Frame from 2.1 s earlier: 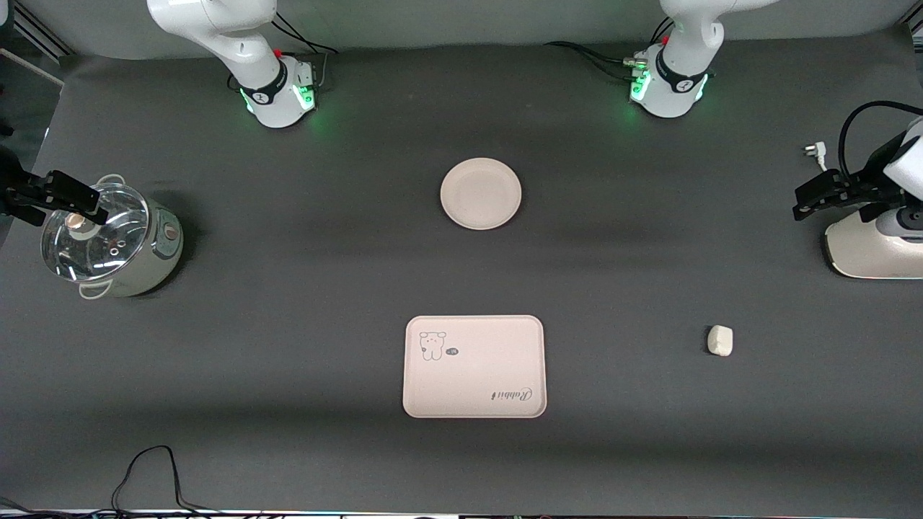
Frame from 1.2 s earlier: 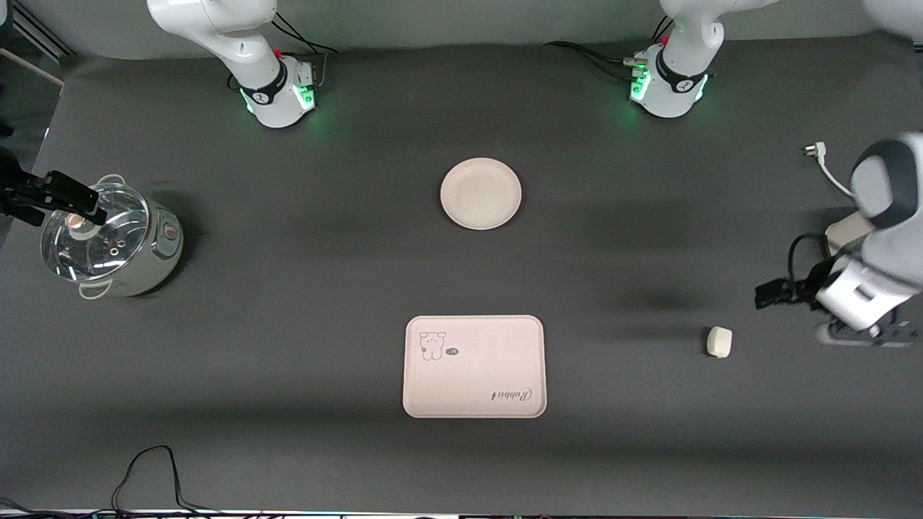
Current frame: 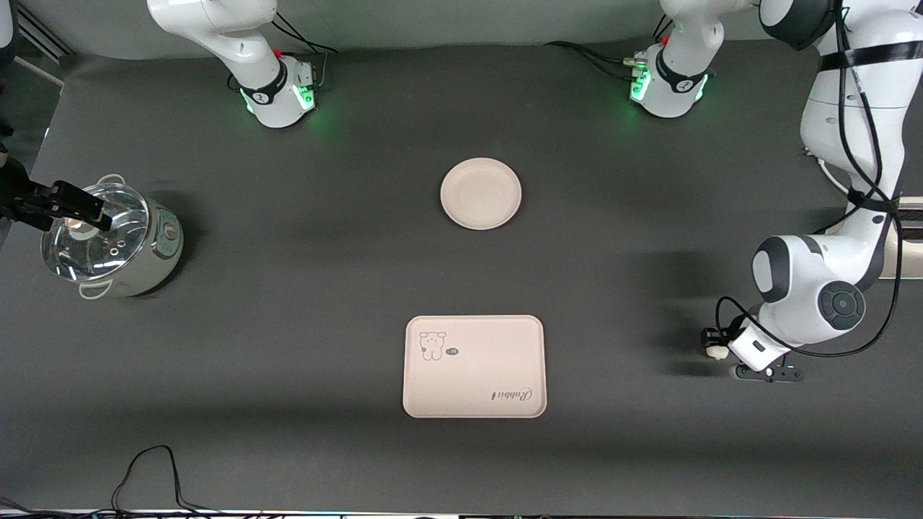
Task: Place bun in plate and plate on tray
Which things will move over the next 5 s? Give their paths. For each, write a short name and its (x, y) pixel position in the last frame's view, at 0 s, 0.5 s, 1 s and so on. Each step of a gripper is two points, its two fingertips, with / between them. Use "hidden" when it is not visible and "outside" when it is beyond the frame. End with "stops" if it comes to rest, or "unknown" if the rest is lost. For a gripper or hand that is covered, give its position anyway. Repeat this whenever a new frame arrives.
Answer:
white bun: (718, 343) hidden hidden hidden hidden hidden hidden hidden hidden (472, 212) (472, 212)
robot's left gripper: (704, 344)/(727, 345) (704, 319)/(709, 320) (559, 244)/(563, 244) (475, 197)/(479, 197) (474, 204)/(487, 202) (463, 205)/(499, 199) (465, 206)/(500, 200) (464, 208)/(500, 202) (495, 233)/(537, 228) (633, 265)/(687, 267) (734, 254)/(791, 251)
robot's right gripper: (52, 225)/(107, 225) (52, 225)/(107, 225) (53, 225)/(108, 225) (53, 225)/(108, 225) (53, 225)/(108, 225) (54, 225)/(108, 225) (54, 225)/(108, 225) (54, 225)/(109, 225) (70, 226)/(125, 224) (170, 215)/(224, 212) (353, 160)/(404, 157)

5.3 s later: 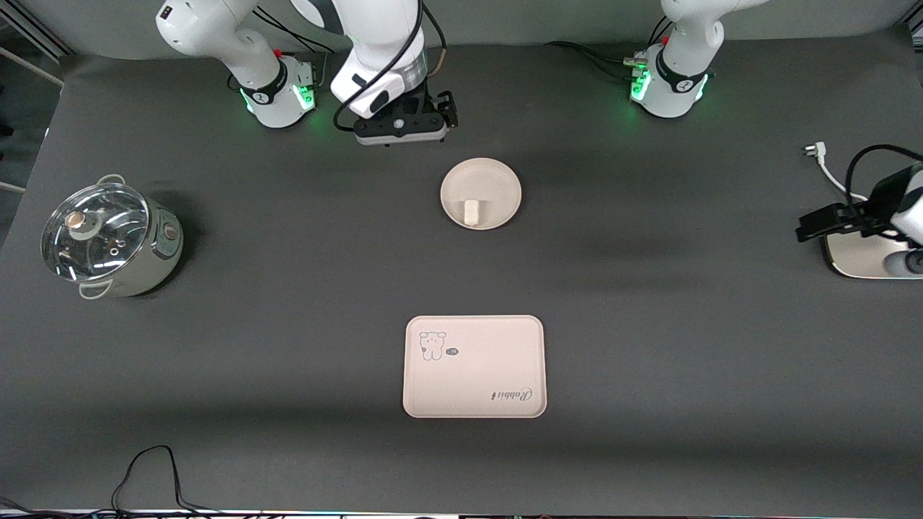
white bun: (472, 212) (472, 212) (472, 212) (472, 212) (472, 212) (472, 212) (471, 212) (471, 213) (474, 210) (476, 217) (478, 289)
round cream plate: (480, 193) (480, 193) (480, 193) (480, 193) (480, 193) (480, 193) (480, 193) (480, 195) (484, 191) (488, 196) (492, 264)
robot's right gripper: (390, 142)/(440, 139) (408, 185)/(450, 180) (421, 190)/(458, 185) (414, 200)/(449, 198) (420, 197)/(453, 197) (426, 195)/(453, 195) (434, 197)/(447, 197) (441, 197)/(442, 196) (442, 193)/(444, 193) (440, 184)/(441, 183) (438, 256)/(440, 256)

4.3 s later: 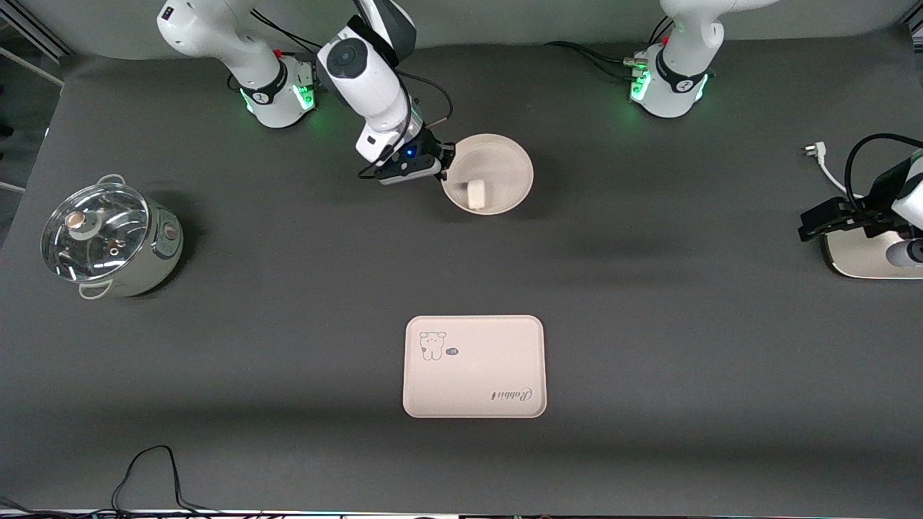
white bun: (476, 193) (477, 265) (478, 336) (472, 364) (467, 388) stops
round cream plate: (487, 174) (491, 242) (493, 309) (487, 339) (482, 365) stops
robot's right gripper: (442, 179)/(444, 178) (434, 230)/(436, 230) (441, 310)/(443, 310) (431, 359)/(433, 359) (437, 360)/(439, 360) (437, 360)/(438, 360) (424, 361)/(452, 363) (356, 324)/(402, 327) (150, 230)/(204, 233) (51, 213)/(109, 213) (49, 222)/(106, 223)

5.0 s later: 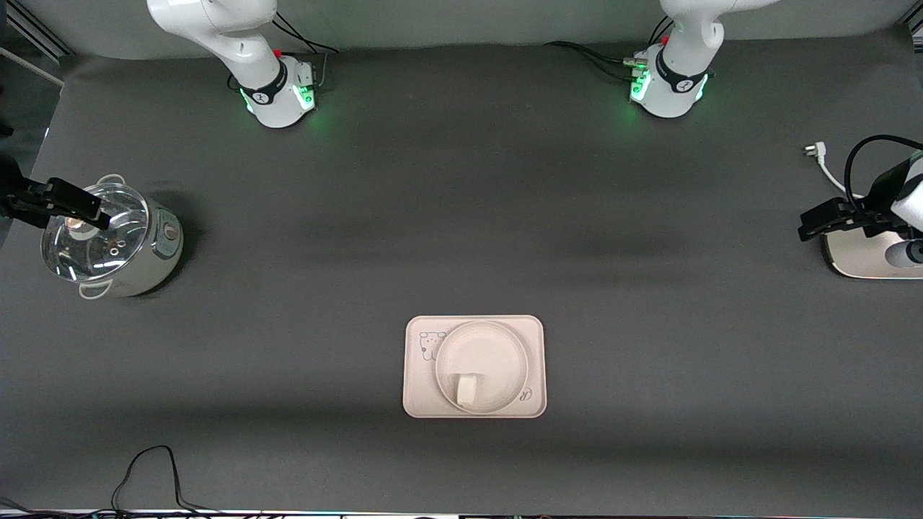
robot's left gripper: (804, 235)/(864, 232) (804, 235)/(864, 232) (805, 235)/(865, 232) (799, 231)/(859, 228) (744, 228)/(796, 229) (593, 274)/(640, 279) (500, 301)/(542, 309) (465, 348)/(505, 358) (450, 358)/(489, 366) (449, 365)/(487, 373) (477, 381)/(517, 387)

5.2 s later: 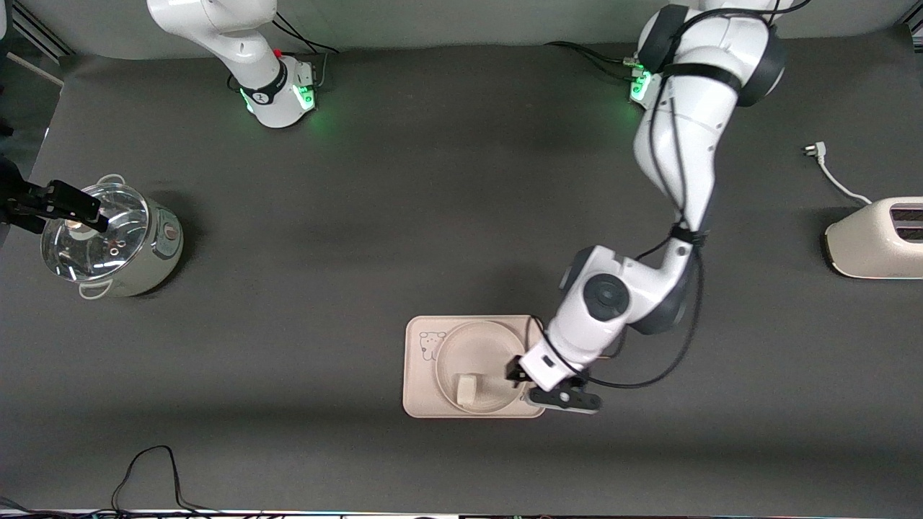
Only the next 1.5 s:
robot's left gripper: (520, 384)/(562, 389) (684, 357)/(734, 365) (773, 271)/(830, 275) (772, 250)/(829, 254)

